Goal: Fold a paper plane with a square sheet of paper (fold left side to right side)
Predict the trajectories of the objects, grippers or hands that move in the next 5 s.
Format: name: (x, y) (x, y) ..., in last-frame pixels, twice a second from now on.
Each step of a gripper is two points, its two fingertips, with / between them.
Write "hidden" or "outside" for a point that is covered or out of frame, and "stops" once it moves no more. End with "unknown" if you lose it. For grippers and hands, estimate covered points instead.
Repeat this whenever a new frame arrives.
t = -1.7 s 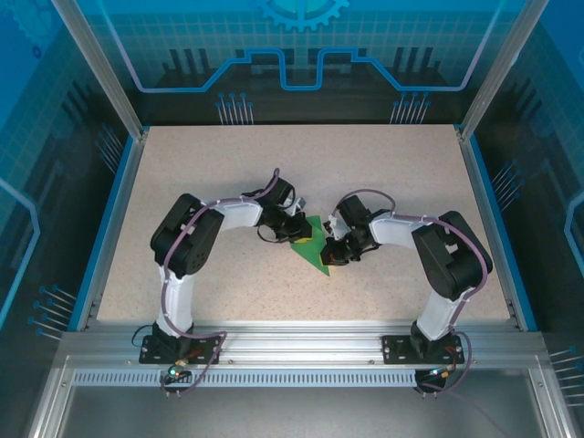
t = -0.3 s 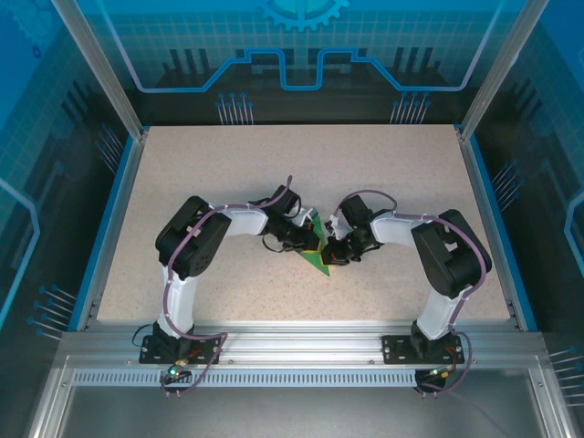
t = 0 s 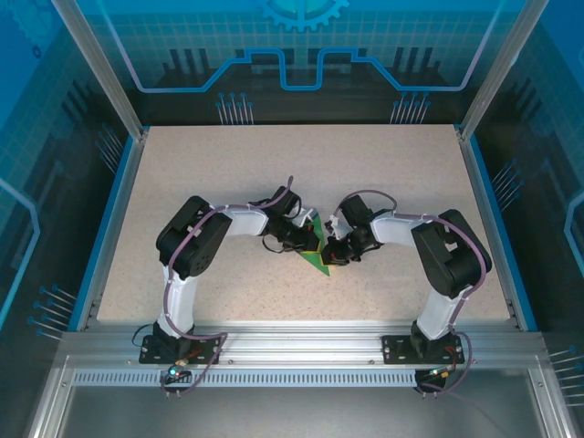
robot's left gripper: (318, 251)/(318, 251) (314, 246)/(314, 246) (300, 221)/(300, 221) (295, 218)/(295, 218) (302, 220)/(302, 220) (311, 241)/(312, 241) (312, 238)/(313, 238) (307, 230)/(308, 230) (306, 226)/(306, 226) (295, 212)/(296, 212) (284, 205)/(290, 204)

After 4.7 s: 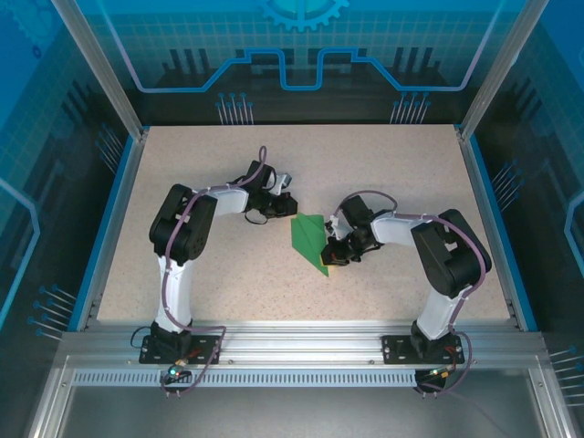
green paper sheet: (309, 240) (310, 241) (311, 242) (312, 234) (311, 213) (310, 191) (311, 188) (312, 189) hidden hidden hidden
robot's left gripper: (295, 212)/(296, 211) (275, 197)/(283, 195) (291, 230)/(300, 226) (306, 230)/(313, 226) (312, 220)/(312, 219) (306, 171)/(306, 170) (307, 170)/(308, 170) (306, 174)/(309, 172) (272, 174)/(286, 169) (230, 174)/(253, 171) (219, 178)/(245, 173)
robot's right gripper: (324, 266)/(324, 266) (321, 256)/(326, 257) (323, 235)/(333, 236) (328, 227)/(341, 230) (331, 220)/(346, 227) (327, 226)/(339, 235) (319, 214)/(322, 219) (321, 212)/(322, 213) (328, 213)/(329, 213) (335, 212)/(336, 212) (341, 231)/(343, 228)

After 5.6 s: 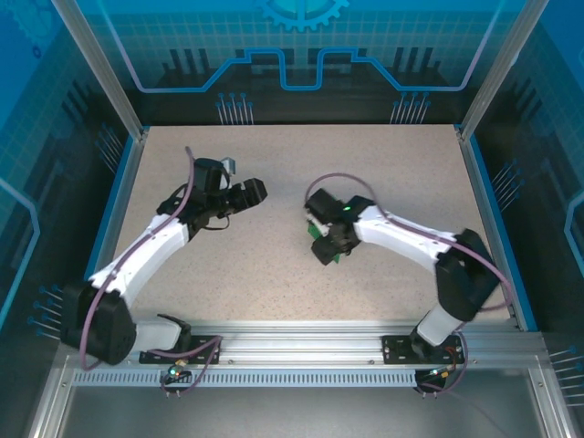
green paper sheet: (325, 228) (325, 228) (325, 228) (324, 232) (323, 236) (322, 240) (323, 241) (319, 239) (313, 236) stops
robot's left gripper: (242, 200)/(263, 191) (289, 225)/(305, 215) (309, 215)/(314, 212) (309, 217)/(310, 217) (310, 222)/(310, 222) (311, 221)/(311, 221) (310, 222)/(310, 222) (293, 210)/(309, 213) (308, 246)/(326, 261) (306, 250)/(322, 264) (309, 254)/(314, 259)
robot's right gripper: (325, 254)/(344, 239) (339, 229)/(364, 231) (340, 227)/(364, 234) (338, 227)/(356, 233) (328, 218)/(338, 220) (327, 220)/(331, 221) (332, 219)/(333, 219) (335, 221)/(335, 221) (324, 214)/(324, 214) stops

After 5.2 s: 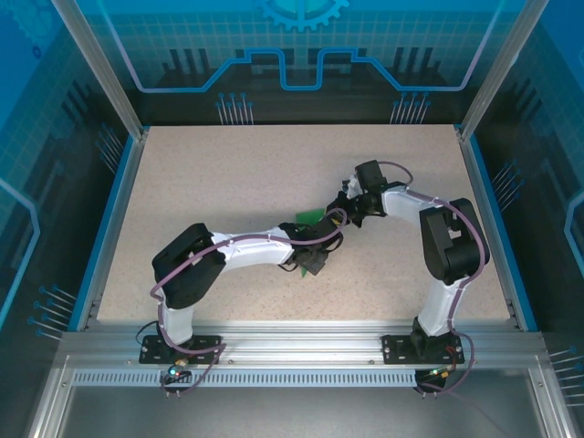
green paper sheet: (309, 234) (309, 231) (319, 223) (323, 223) (325, 222) stops
robot's left gripper: (310, 255)/(314, 258) (306, 250)/(309, 251) (313, 237)/(315, 237) (318, 242)/(320, 242) (326, 239)/(327, 239) (329, 235)/(330, 235) (329, 237)/(330, 236) (327, 239)/(331, 237) (313, 230)/(321, 225) (317, 221)/(323, 217) (323, 220)/(326, 218)
robot's right gripper: (325, 218)/(325, 218) (347, 200)/(358, 207) (349, 224)/(361, 230) (343, 223)/(355, 228) (333, 222)/(344, 230) (331, 220)/(340, 228) (329, 218)/(337, 225) stops

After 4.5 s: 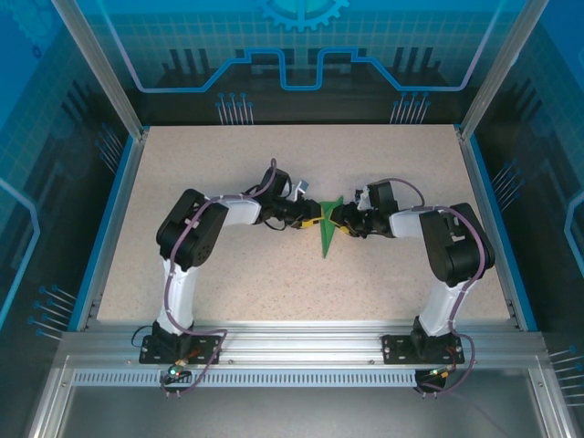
robot's left gripper: (317, 221)/(323, 217) (323, 220)/(326, 218) (323, 219)/(323, 219) (322, 221)/(322, 221) (322, 222)/(322, 222) (321, 221)/(321, 221) (321, 221)/(321, 221) (312, 219)/(318, 216) (331, 230)/(335, 228) (329, 241)/(333, 239) (326, 246)/(329, 244)
robot's right gripper: (329, 219)/(336, 225) (329, 220)/(336, 226) (329, 219)/(336, 226) (329, 219)/(336, 225) (333, 218)/(335, 219) (331, 213)/(333, 214) (331, 217)/(333, 218) stops

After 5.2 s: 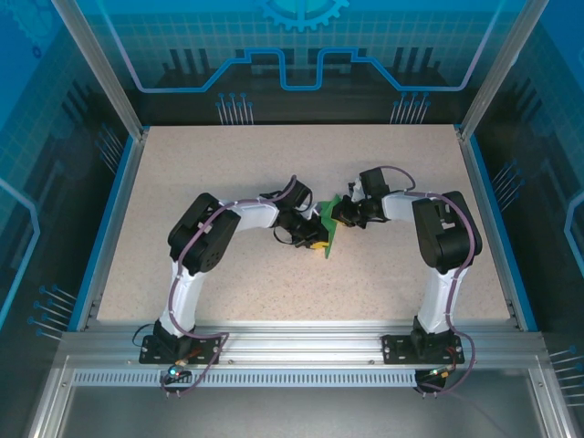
robot's right gripper: (332, 218)/(333, 219) (335, 219)/(335, 219) (335, 221)/(336, 221) (330, 227)/(330, 227) (330, 225)/(330, 225) (330, 221)/(330, 221) (334, 212)/(334, 212) (334, 208)/(334, 208) (340, 196)/(340, 196) (346, 191)/(346, 191) (326, 212)/(326, 213)

